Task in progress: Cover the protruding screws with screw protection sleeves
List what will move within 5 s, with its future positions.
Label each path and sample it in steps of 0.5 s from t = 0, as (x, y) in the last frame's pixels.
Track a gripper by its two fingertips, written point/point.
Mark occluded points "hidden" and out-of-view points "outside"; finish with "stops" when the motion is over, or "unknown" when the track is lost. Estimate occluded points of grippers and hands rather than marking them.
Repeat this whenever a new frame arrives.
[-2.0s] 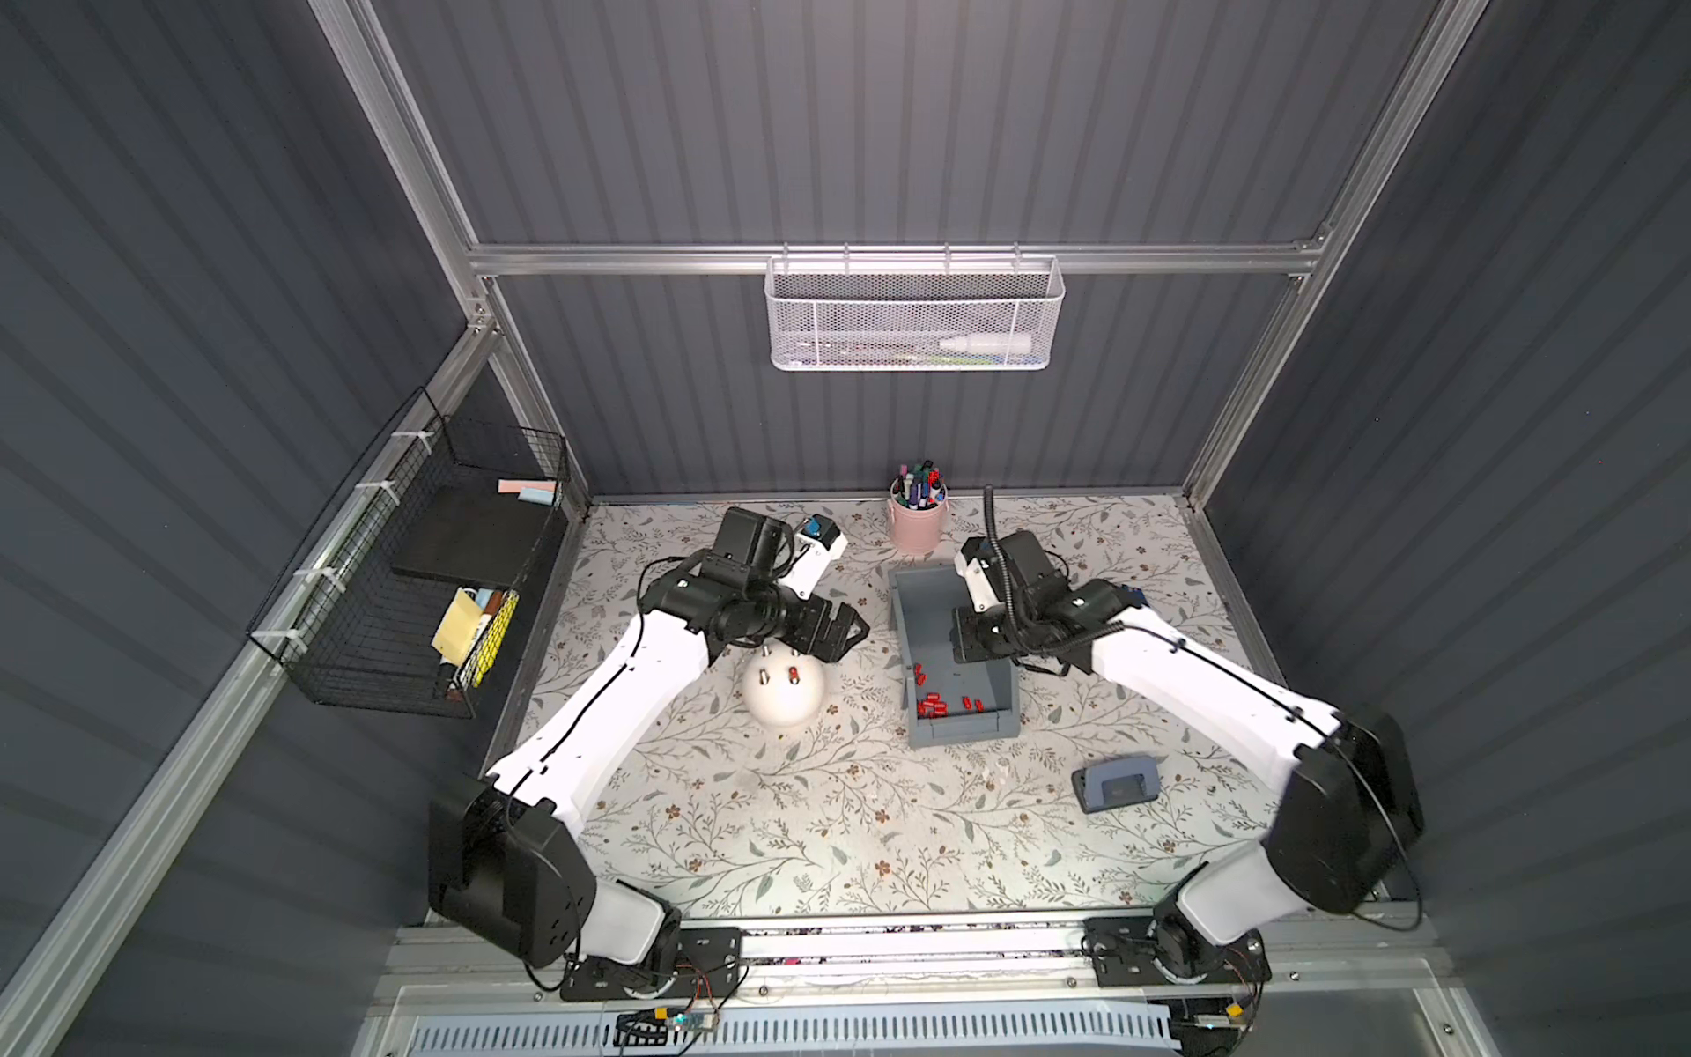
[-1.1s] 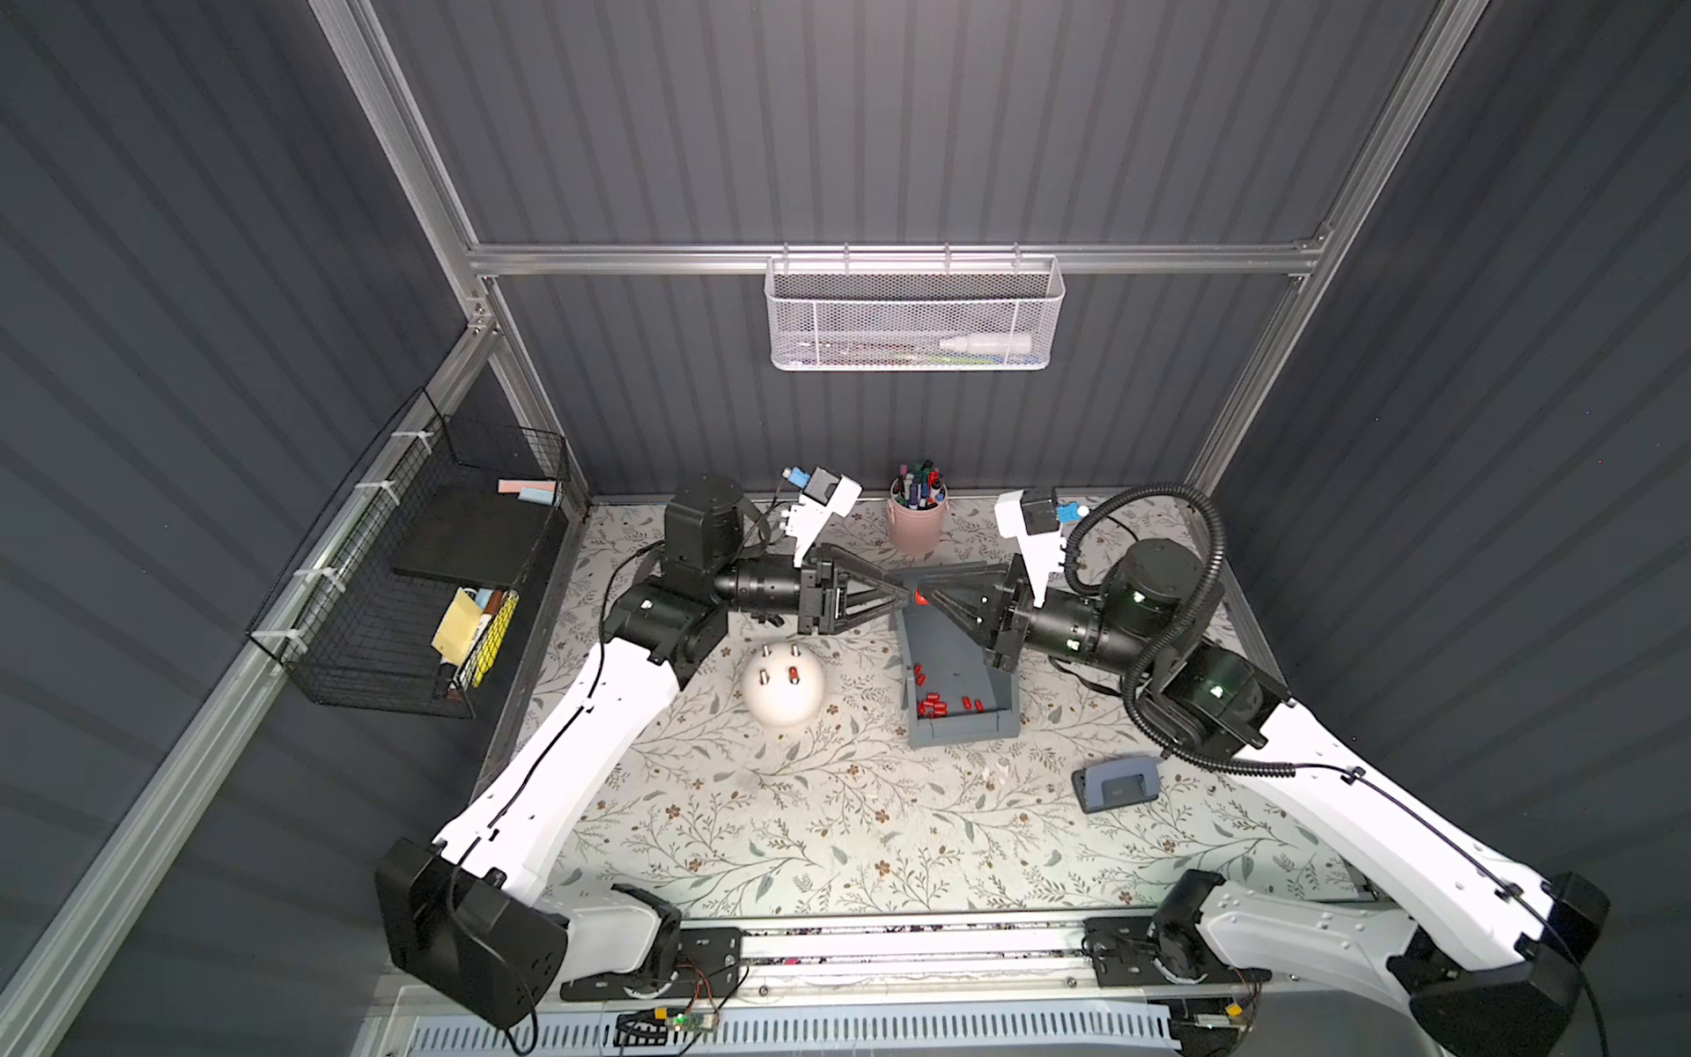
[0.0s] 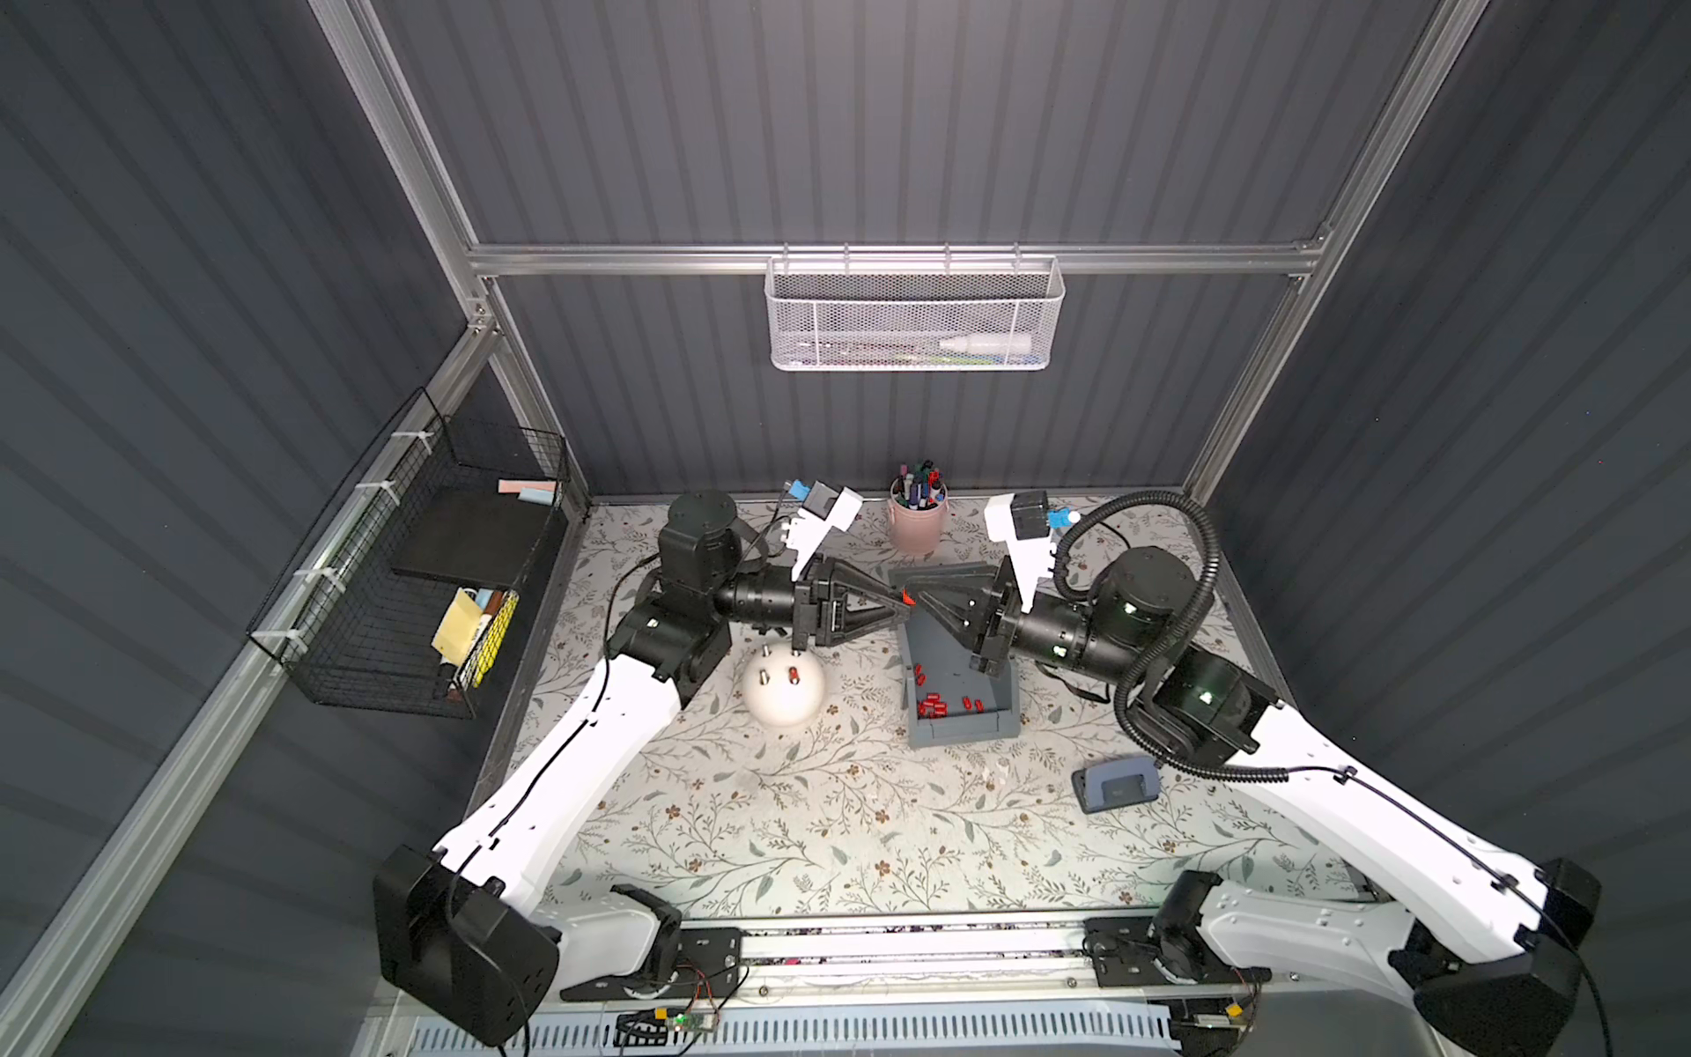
red screw sleeve: (906, 597) (904, 597) (903, 601) (898, 608) (889, 652) (869, 680) stops
robot's left gripper: (906, 605)/(906, 613) (907, 599)/(907, 607) (906, 601)/(906, 604) (902, 612)/(902, 613) (887, 660)/(887, 661) (869, 688)/(869, 689) stops
robot's right gripper: (907, 585)/(908, 585) (905, 584)/(905, 584) (905, 582)/(905, 582) (899, 592)/(905, 581) (910, 589)/(920, 573) (883, 632)/(889, 618) (864, 662)/(869, 647) (866, 667)/(870, 654) (865, 681)/(869, 667) stops

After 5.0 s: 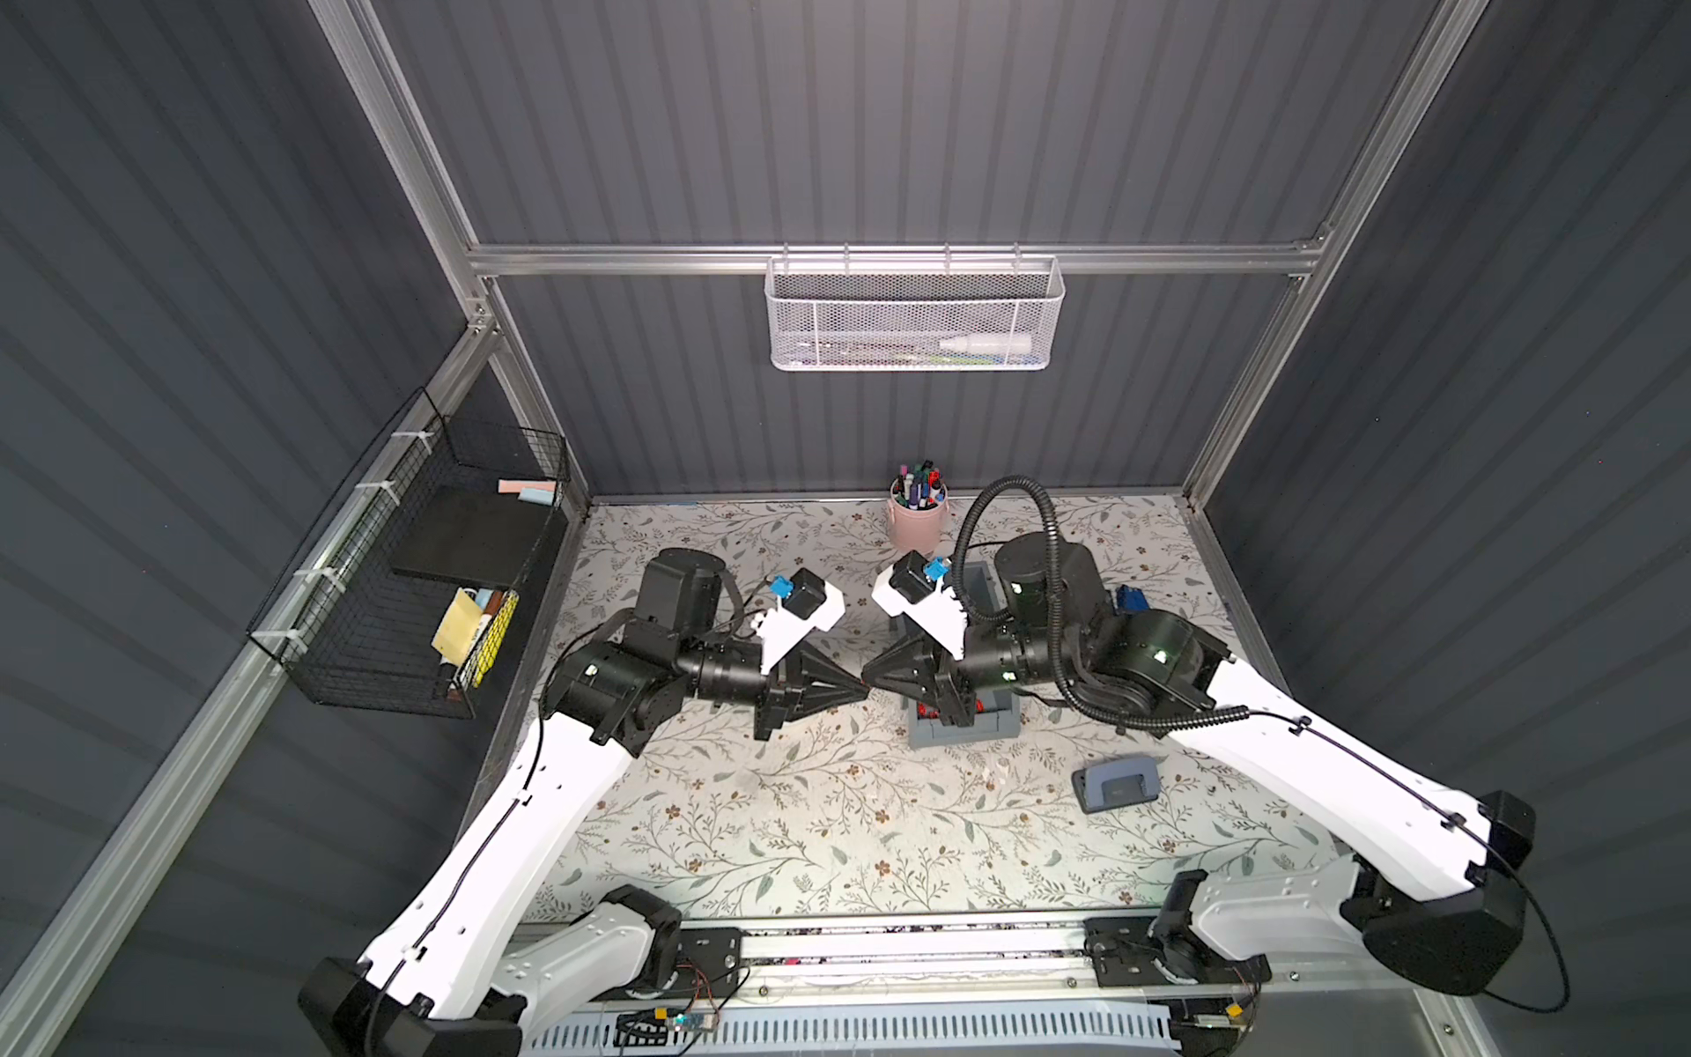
red screw sleeve: (867, 687) (867, 687) (867, 687) (869, 685) (871, 682) (872, 682) (872, 682) (869, 676) (845, 654) (821, 631) (810, 631)
robot's left gripper: (867, 691)/(867, 692) (867, 690)/(867, 691) (867, 691)/(867, 691) (869, 687)/(870, 688) (870, 687)/(871, 687) (871, 687)/(871, 688) (871, 688)/(871, 688) (852, 665)/(872, 727) (732, 641)/(789, 681) (663, 643)/(730, 669) (624, 660)/(696, 668)
robot's right gripper: (865, 677)/(865, 674) (864, 678)/(867, 668) (865, 676)/(868, 665) (867, 678)/(870, 666) (866, 679)/(870, 666) (869, 676)/(872, 666) (872, 671)/(872, 671) (873, 665)/(873, 665) (843, 637)/(843, 637) (816, 622)/(816, 622) (810, 613)/(810, 613)

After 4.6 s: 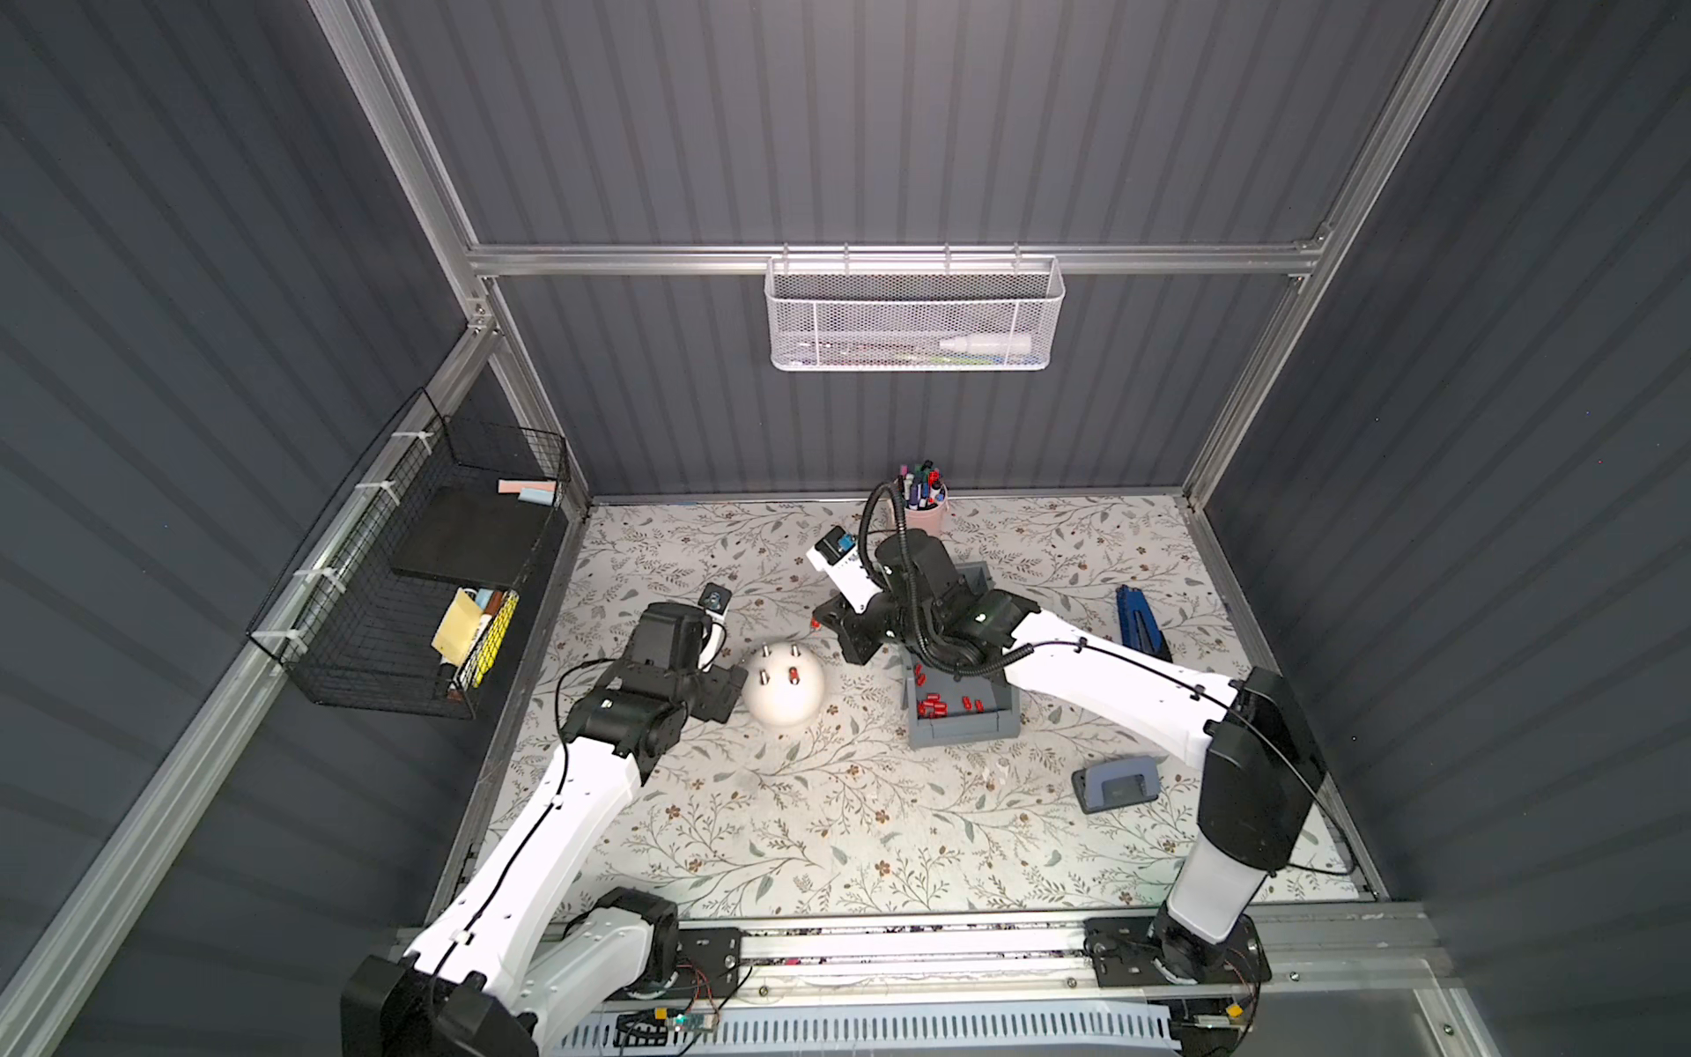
robot's left gripper: (657, 646)/(724, 671) (624, 664)/(696, 671) stops
robot's right gripper: (816, 614)/(816, 614) (806, 617)/(806, 617) (797, 630)/(797, 630) (798, 634)/(798, 634) (797, 634)/(797, 634) (796, 632)/(796, 632) (796, 631)/(796, 631) (796, 633)/(796, 633) (794, 636)/(794, 636) stops

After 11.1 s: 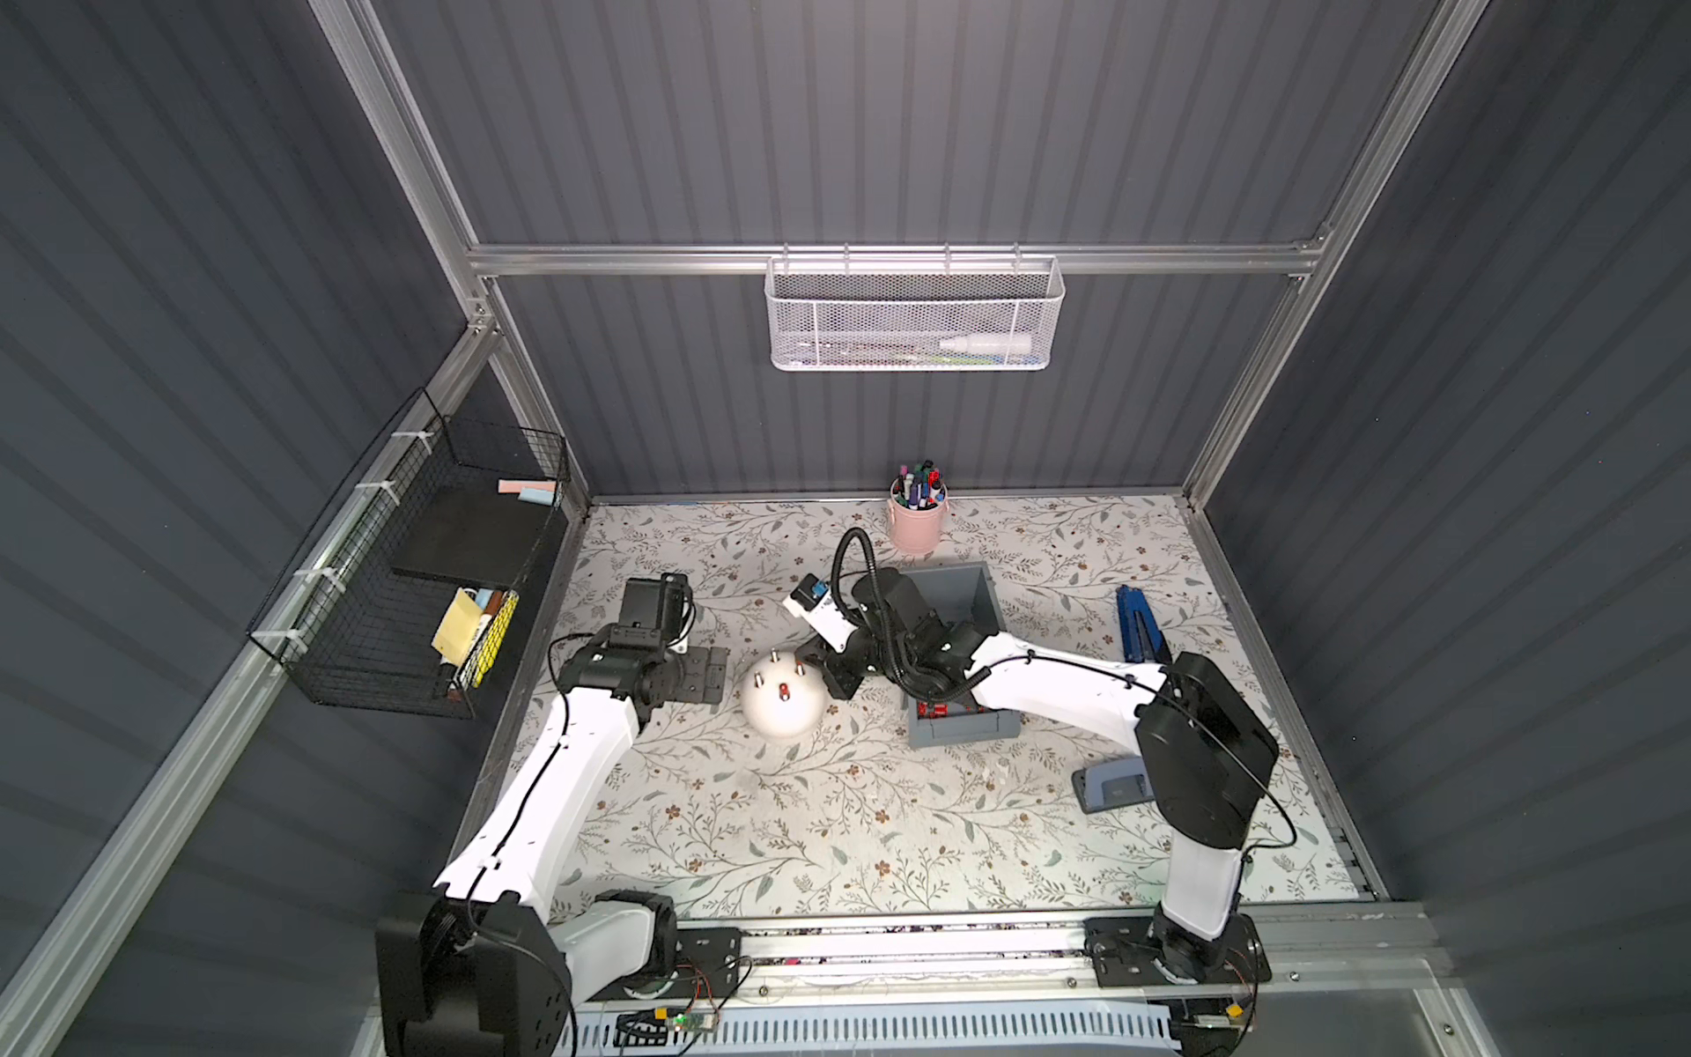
white dome with protruding screws: (782, 695) (782, 695) (782, 695) (782, 695) (782, 695) (782, 695) (790, 693) (811, 686) stops
red screw sleeve: (798, 663) (798, 663) (798, 663) (798, 663) (798, 663) (798, 663) (807, 661) (829, 654) stops
robot's left gripper: (638, 666)/(709, 670) (640, 667)/(711, 670) (641, 668)/(712, 671) (641, 668)/(712, 671) (640, 699)/(711, 692) (653, 712)/(722, 700) (676, 717)/(739, 702) (715, 713)/(772, 698) (703, 711)/(765, 699) (680, 704)/(747, 697) (679, 703)/(746, 697)
robot's right gripper: (797, 656)/(797, 656) (797, 658)/(798, 658) (798, 659)/(798, 659) (795, 672)/(806, 656) (796, 647)/(800, 642) (797, 658)/(800, 654) (809, 634)/(825, 619) (909, 628)/(920, 623) (929, 653)/(937, 652) (924, 667)/(937, 668) (917, 672)/(929, 673)

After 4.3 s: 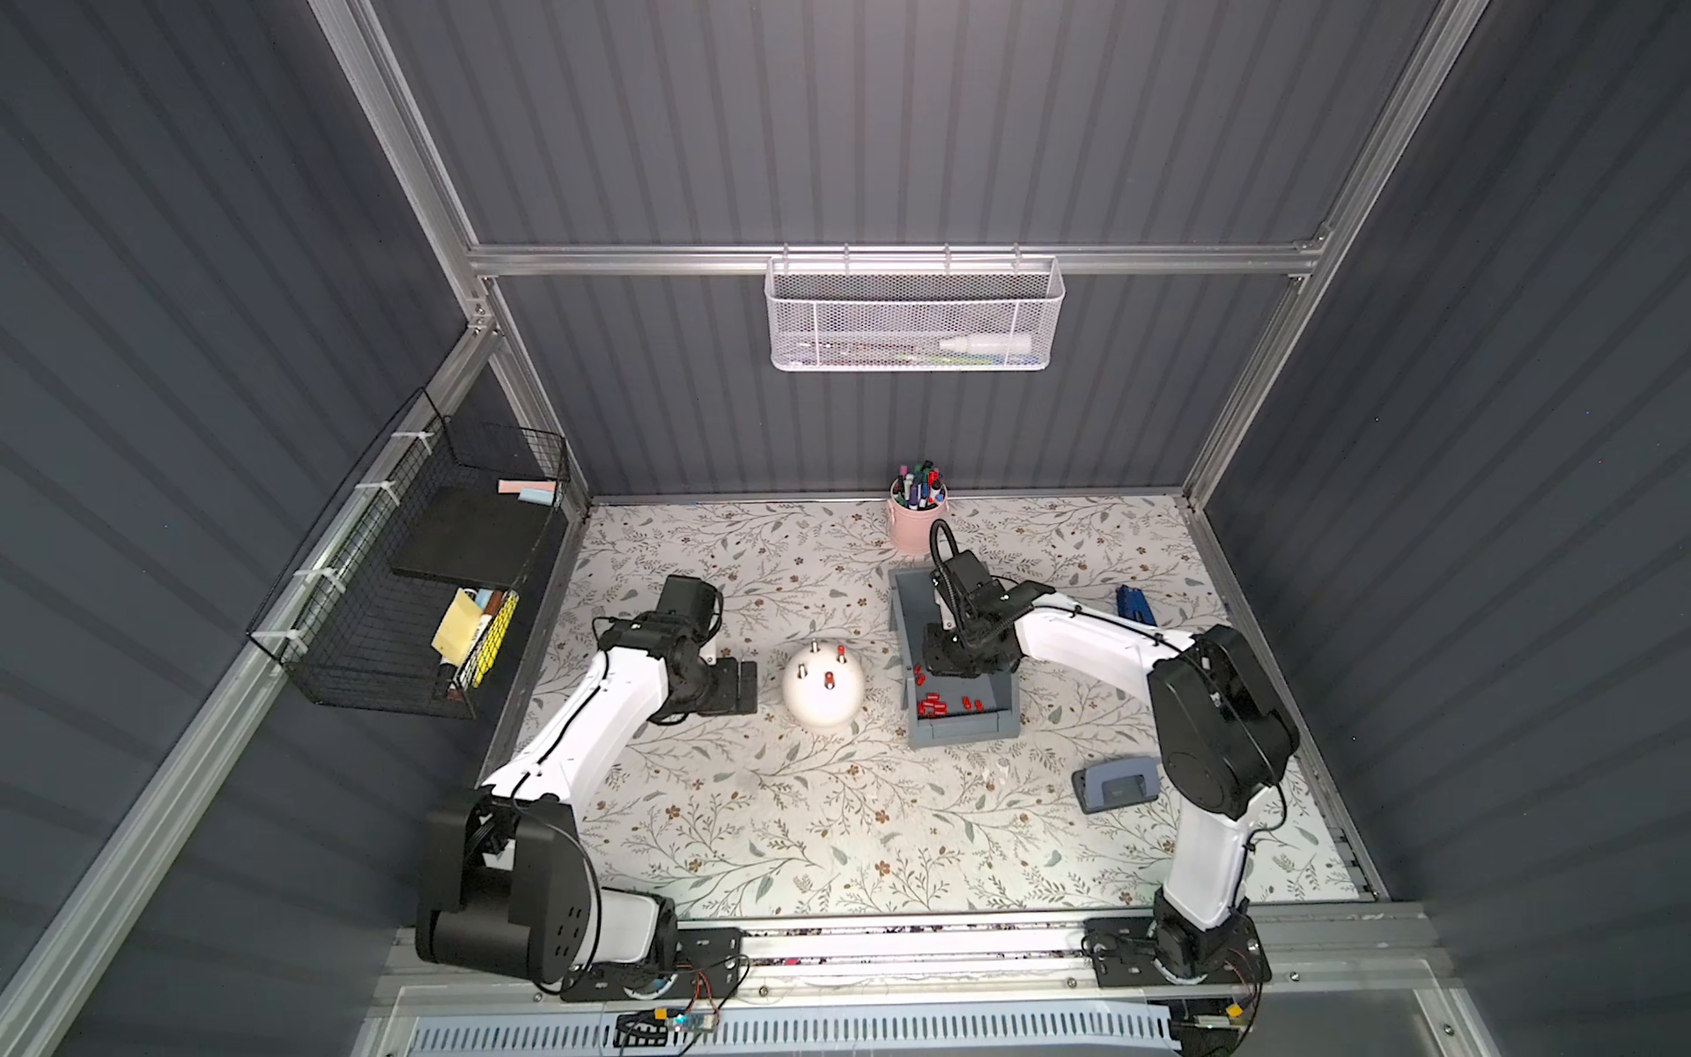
red screw sleeve: (922, 679) hidden hidden hidden hidden hidden hidden hidden hidden (880, 584) (855, 586)
robot's left gripper: (683, 704)/(749, 696) (679, 703)/(746, 697) (679, 703)/(746, 697) (679, 703)/(746, 697) (679, 703)/(746, 697) (679, 703)/(746, 697) (681, 703)/(747, 697) (681, 703)/(747, 697) (700, 684)/(763, 678) (757, 628)/(813, 631) (808, 641)/(839, 659)
robot's right gripper: (928, 665)/(941, 665) (921, 674)/(933, 675) (915, 676)/(926, 677) (915, 677)/(927, 678) (916, 677)/(926, 677) (915, 676)/(926, 677) (914, 673)/(923, 673) (921, 668)/(922, 668) (937, 625)/(937, 625) (897, 562)/(898, 561) (851, 567)/(851, 567)

